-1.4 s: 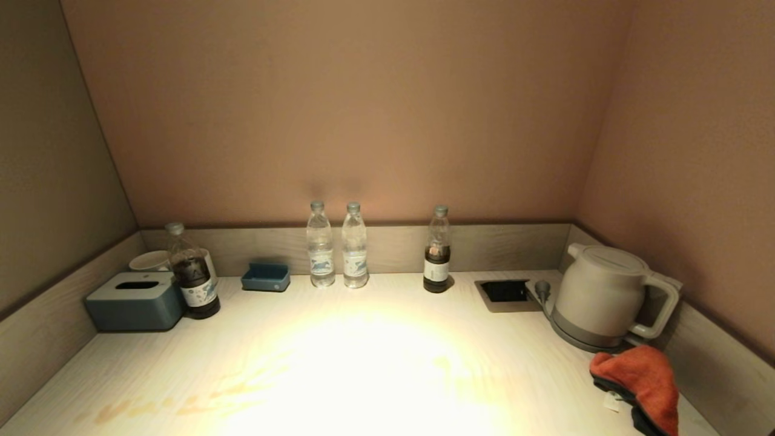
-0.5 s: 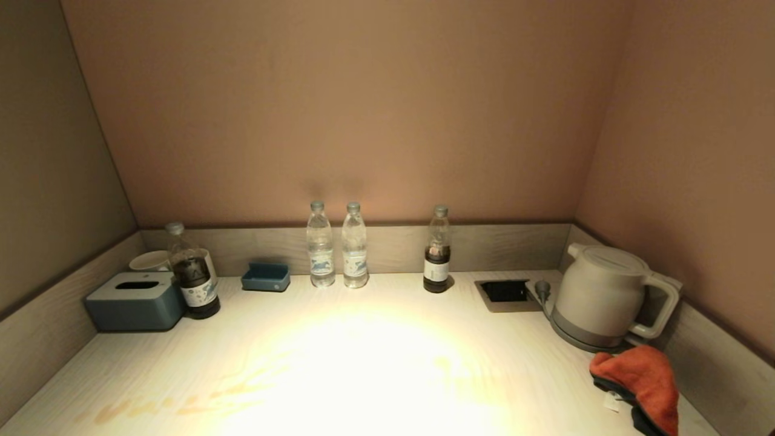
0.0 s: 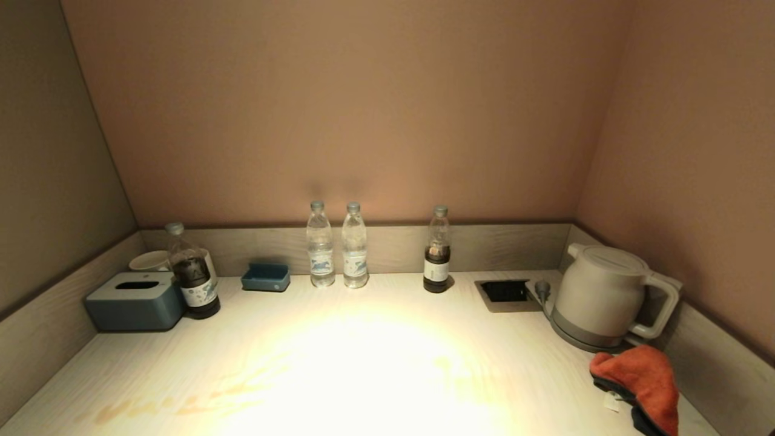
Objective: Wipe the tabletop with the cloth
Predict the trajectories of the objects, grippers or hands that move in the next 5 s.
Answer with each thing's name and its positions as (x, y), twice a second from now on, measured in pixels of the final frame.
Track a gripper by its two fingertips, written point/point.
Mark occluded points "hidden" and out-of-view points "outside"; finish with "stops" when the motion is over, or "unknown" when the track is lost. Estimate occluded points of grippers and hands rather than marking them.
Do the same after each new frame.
orange cloth: (639, 386) (639, 386) (639, 386) (639, 386) (639, 386) (639, 386) (639, 386) (639, 387) (639, 389) (638, 388) (624, 368)
right gripper: outside outside outside (669, 337)/(670, 316) (621, 361)/(639, 337) (617, 375)/(644, 350) (616, 387)/(649, 362) (617, 394)/(651, 369) (616, 395)/(644, 374) (619, 382)/(629, 374) (604, 354)/(612, 346)

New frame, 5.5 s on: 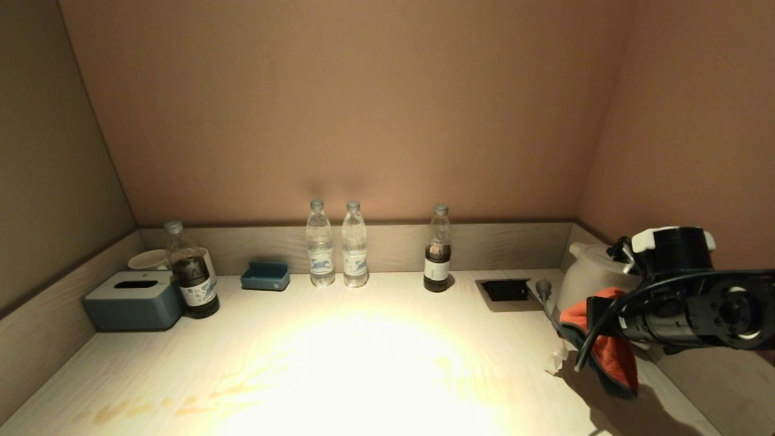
orange cloth: (601, 339) (588, 353) (578, 362) (570, 375) (567, 384) (566, 385) (557, 385) (544, 387) (523, 390) (497, 386) (464, 382)
right gripper: (584, 321)/(591, 314) (572, 332)/(580, 325) (564, 341)/(571, 334) (556, 353)/(564, 346) (552, 363)/(559, 356) (550, 366)/(557, 358) (539, 368)/(546, 361) (523, 372)/(530, 365) (500, 377)/(507, 370) (474, 377)/(481, 370) (441, 376)/(449, 368)

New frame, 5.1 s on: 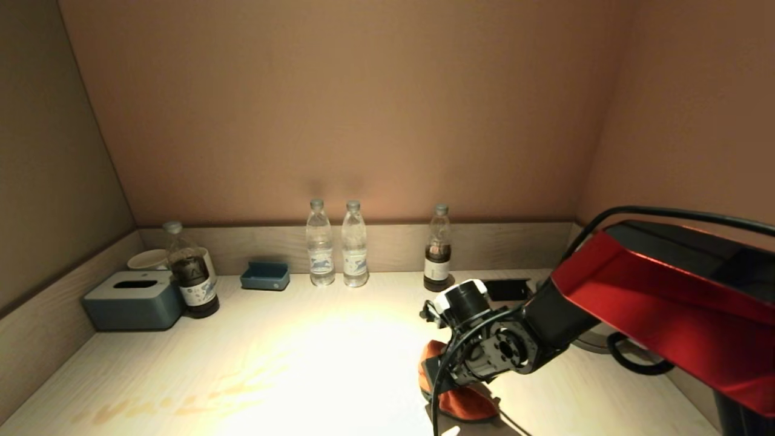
orange cloth: (454, 381) (418, 379) (395, 370) (383, 353) (376, 337) (378, 329) (374, 329) (357, 335) (329, 346) (296, 362) (265, 385)
right gripper: (432, 375)/(440, 368) (394, 377)/(401, 369) (368, 367)/(376, 359) (358, 348)/(365, 341) (357, 331)/(364, 325) (363, 323)/(370, 317) (358, 325)/(365, 319) (338, 333)/(345, 327) (309, 347)/(316, 340) (275, 364)/(282, 357) (245, 389)/(252, 381)

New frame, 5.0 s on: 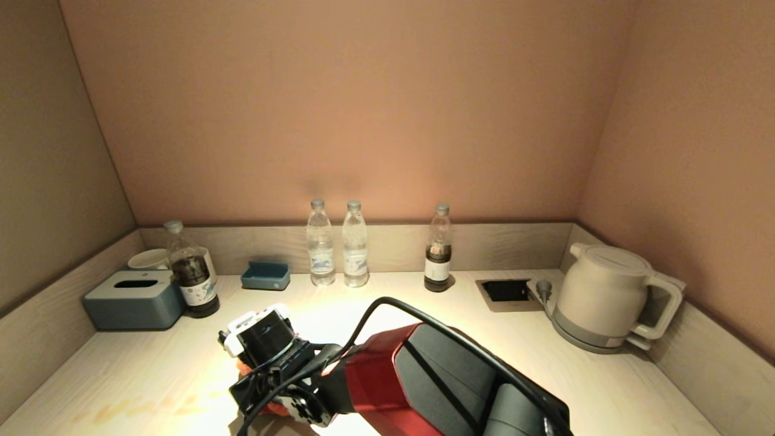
orange cloth: (265, 385) (270, 400) (292, 399) (340, 375) (384, 368) (434, 360) (500, 347) (559, 325) (576, 354) (559, 365) (530, 371)
right gripper: (245, 389)/(252, 381) (250, 403)/(257, 396) (275, 404)/(282, 396) (328, 383)/(336, 376) (375, 374)/(382, 367) (426, 365)/(433, 357) (489, 348)/(496, 340) (553, 325)/(560, 318) (562, 349)/(569, 342) (539, 361)/(547, 354) (508, 368)/(516, 361)

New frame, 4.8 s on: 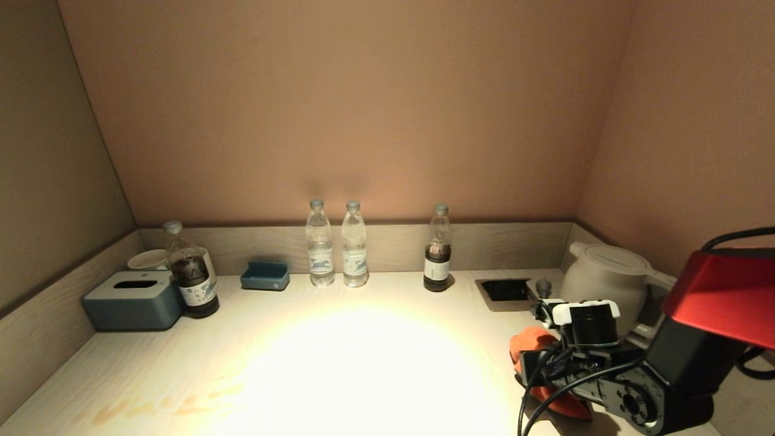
orange cloth: (549, 372) (503, 369) (457, 367) (411, 366) (373, 374) (343, 388) (350, 379) (456, 328) (492, 328) (472, 324) (444, 319)
right gripper: (526, 368)/(534, 361) (482, 367)/(490, 360) (437, 367)/(446, 360) (393, 367)/(401, 360) (356, 376)/(365, 368) (327, 392)/(336, 385) (340, 383)/(348, 376) (450, 330)/(458, 322) (480, 320)/(489, 314) (459, 319)/(467, 313) (431, 317)/(439, 311)

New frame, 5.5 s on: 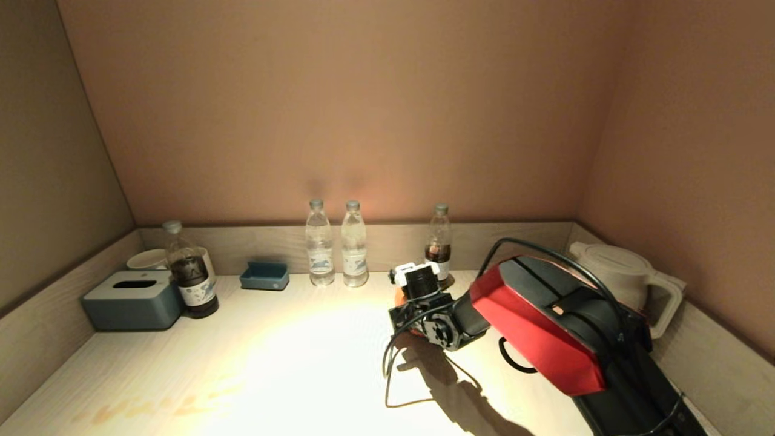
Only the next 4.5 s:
orange cloth: (414, 314) (374, 345) (335, 377) (375, 371) (427, 360) (527, 342) (579, 380) (567, 393) (494, 393) (412, 392)
right gripper: (401, 316)/(409, 310) (359, 349)/(367, 342) (317, 382)/(325, 375) (362, 376)/(370, 369) (420, 365)/(429, 357) (520, 341)/(529, 333) (563, 374)/(572, 367) (547, 392)/(557, 385) (477, 393)/(487, 385) (398, 392)/(408, 385)

